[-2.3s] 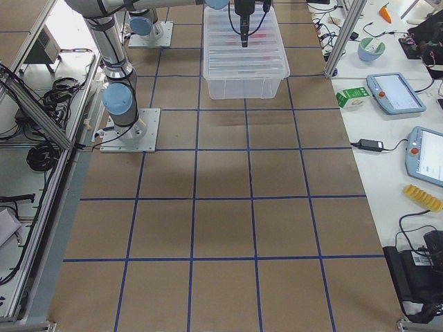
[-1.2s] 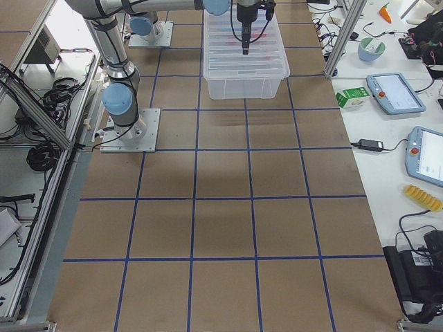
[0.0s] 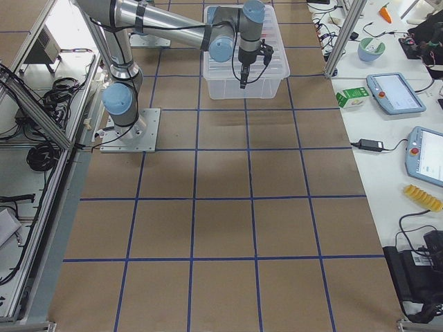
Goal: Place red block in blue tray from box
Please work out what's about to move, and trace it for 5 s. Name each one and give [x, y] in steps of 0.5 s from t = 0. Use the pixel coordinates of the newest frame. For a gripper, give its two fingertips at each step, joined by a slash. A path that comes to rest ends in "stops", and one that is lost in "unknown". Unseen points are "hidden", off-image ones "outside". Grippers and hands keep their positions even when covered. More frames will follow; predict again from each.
clear plastic box lid: [244, 40] [244, 40] [245, 42] [245, 49] [246, 56] [247, 61] [247, 65] stops
robot's left gripper: outside outside outside outside outside outside outside [236, 1]/[236, 9] [235, 14]/[236, 23] [233, 20]/[235, 29] [231, 28]/[234, 36]
robot's right gripper: [245, 74]/[243, 88] [244, 75]/[242, 89] [244, 77]/[243, 91] [245, 84]/[245, 97] [247, 95]/[246, 107] [247, 104]/[247, 118] [246, 106]/[247, 120] [247, 106]/[247, 119] [249, 90]/[249, 104] [248, 47]/[249, 60] [244, 38]/[245, 51]

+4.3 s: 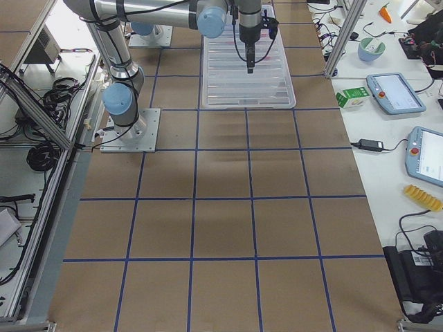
robot's left gripper: [233, 18]/[235, 27] [231, 25]/[234, 34] [229, 31]/[234, 39] [227, 35]/[233, 44] [226, 40]/[233, 48] [229, 43]/[232, 48] [233, 39]/[235, 42] [236, 17]/[239, 20] outside outside/[236, 2] [236, 12]/[237, 14]
robot's right gripper: [250, 60]/[250, 74] [245, 39]/[245, 52] [244, 38]/[245, 51] [244, 38]/[245, 51] [244, 38]/[245, 51] [244, 39]/[245, 51] [244, 38]/[245, 51] [244, 38]/[245, 51] [248, 44]/[248, 58] [249, 72]/[249, 87] [241, 105]/[241, 121]

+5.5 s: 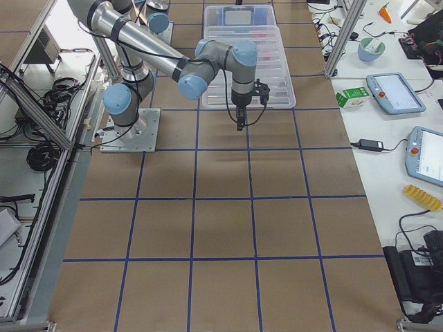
clear plastic box lid: [247, 65] [247, 64] [246, 57] [245, 50] [245, 46] [244, 43] stops
robot's left gripper: [238, 10]/[239, 14] outside outside outside outside outside stops
robot's right gripper: [239, 114]/[240, 130] [240, 113]/[240, 130] [241, 107]/[241, 123] [241, 95]/[241, 111] [240, 82]/[240, 96] [242, 77]/[242, 91] [245, 55]/[244, 69] [238, 31]/[237, 44] stops

